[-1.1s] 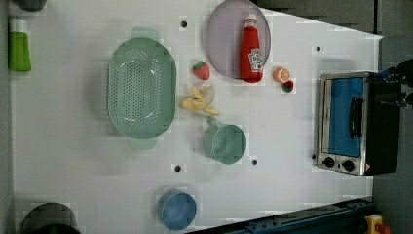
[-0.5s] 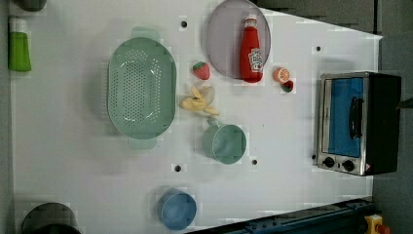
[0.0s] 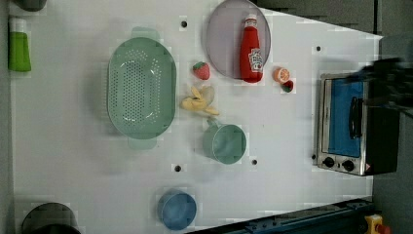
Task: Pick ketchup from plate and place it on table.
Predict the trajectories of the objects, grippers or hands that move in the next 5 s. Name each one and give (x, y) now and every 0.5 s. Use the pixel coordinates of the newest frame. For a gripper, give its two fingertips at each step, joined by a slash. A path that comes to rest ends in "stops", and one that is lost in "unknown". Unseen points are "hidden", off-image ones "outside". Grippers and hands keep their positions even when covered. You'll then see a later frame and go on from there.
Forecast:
red ketchup bottle: (251, 51) (251, 51) (251, 51) (254, 49) (256, 47) (263, 50) (289, 71) (314, 91) (329, 110) (300, 115) (280, 117)
black robot gripper: (343, 80)/(363, 102) (297, 74)/(318, 87) (258, 65)/(281, 71) (252, 63)/(274, 68) (246, 61)/(267, 66) (246, 63)/(267, 67) (271, 81)/(292, 86) (296, 100)/(317, 105) (310, 117)/(331, 122) (283, 122)/(303, 126) (282, 115)/(302, 123)

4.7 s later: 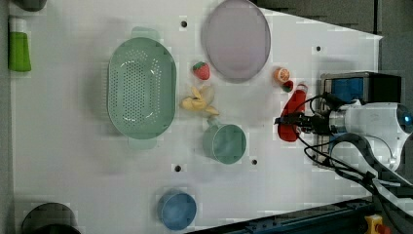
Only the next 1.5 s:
red ketchup bottle: (292, 115) (271, 118) stops
black robot gripper: (276, 121)/(296, 125) (288, 111)/(309, 121) (328, 102)/(347, 120) (363, 94)/(381, 119)

